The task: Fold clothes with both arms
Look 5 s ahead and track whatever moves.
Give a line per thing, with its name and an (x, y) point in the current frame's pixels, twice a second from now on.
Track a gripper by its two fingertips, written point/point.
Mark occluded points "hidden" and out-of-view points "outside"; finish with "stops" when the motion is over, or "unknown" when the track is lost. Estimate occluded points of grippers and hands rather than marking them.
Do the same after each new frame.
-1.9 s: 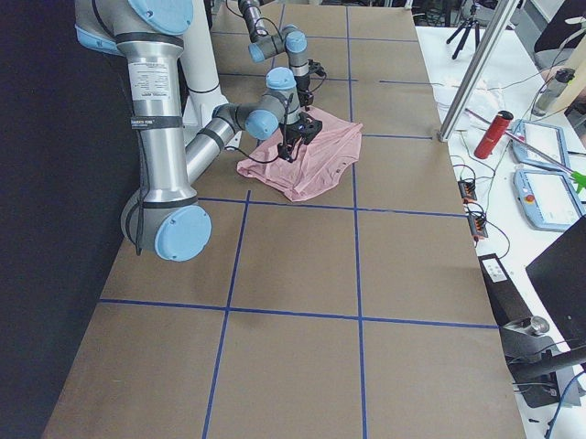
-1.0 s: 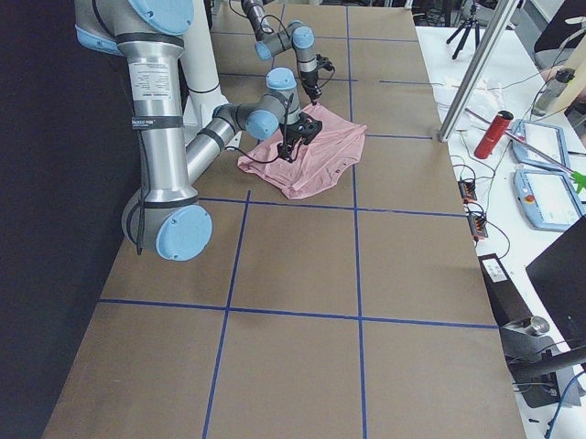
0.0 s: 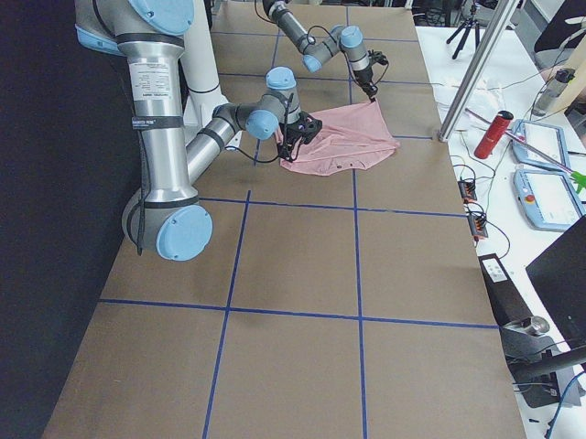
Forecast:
robot's left gripper: (371, 102)/(372, 102) (389, 104)/(389, 104) (380, 96)/(383, 98) (376, 94)/(379, 96) (375, 95)/(379, 96) (375, 95)/(379, 97) (375, 95)/(379, 96) (375, 94)/(379, 96) (375, 94)/(379, 95) (375, 94)/(379, 95) (368, 91)/(372, 93)
robot's right gripper: (305, 144)/(291, 161) (305, 139)/(291, 155) (302, 132)/(289, 147) (300, 138)/(286, 152) (300, 144)/(288, 155) (304, 148)/(293, 157) (304, 149)/(293, 157) (302, 150)/(292, 158) (299, 152)/(290, 159) (294, 154)/(294, 154) (293, 149)/(292, 150)

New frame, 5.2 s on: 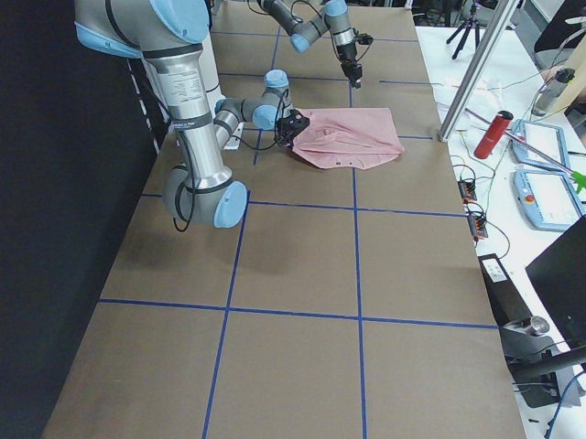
pink shirt: (346, 138) (345, 139) (344, 139) (343, 139) (343, 139) (342, 139) (329, 137) (328, 137) (335, 140) stops
robot's left gripper: (353, 88)/(357, 89) (303, 92)/(309, 94) (278, 105)/(283, 108) (277, 109)/(282, 112) (282, 112)/(284, 114) (283, 107)/(283, 107) (279, 82)/(280, 82) (312, 79)/(313, 79) (336, 94)/(337, 94) (368, 101)/(369, 102) (369, 85)/(375, 91)
robot's right gripper: (291, 147)/(291, 147) (288, 145)/(288, 145) (288, 145)/(288, 145) (288, 144)/(288, 145) (288, 145)/(288, 145) (285, 143)/(285, 143) (275, 131)/(274, 131) (316, 126)/(316, 126) (343, 136)/(342, 137) (373, 152)/(370, 155) (393, 150)/(383, 164)

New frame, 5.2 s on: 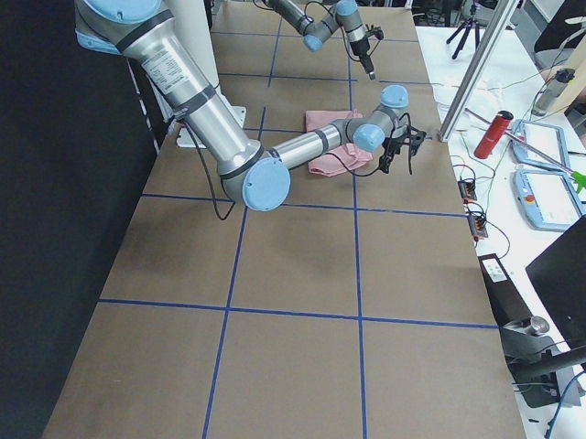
robot's left gripper: (368, 75)/(372, 80) (367, 38)/(365, 45) (357, 0)/(352, 8) outside outside outside outside outside/(328, 0) stops
robot's right gripper: (396, 155)/(386, 172) (408, 195)/(405, 219) (381, 231)/(384, 258) (344, 255)/(347, 285) (338, 263)/(341, 295) (334, 266)/(336, 298) stops

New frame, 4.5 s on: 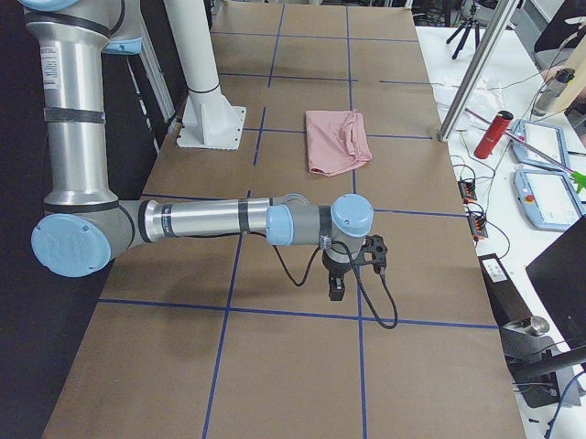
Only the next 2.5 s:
robot's left gripper: outside/(328, 1) outside/(327, 1) outside/(327, 1) outside outside outside

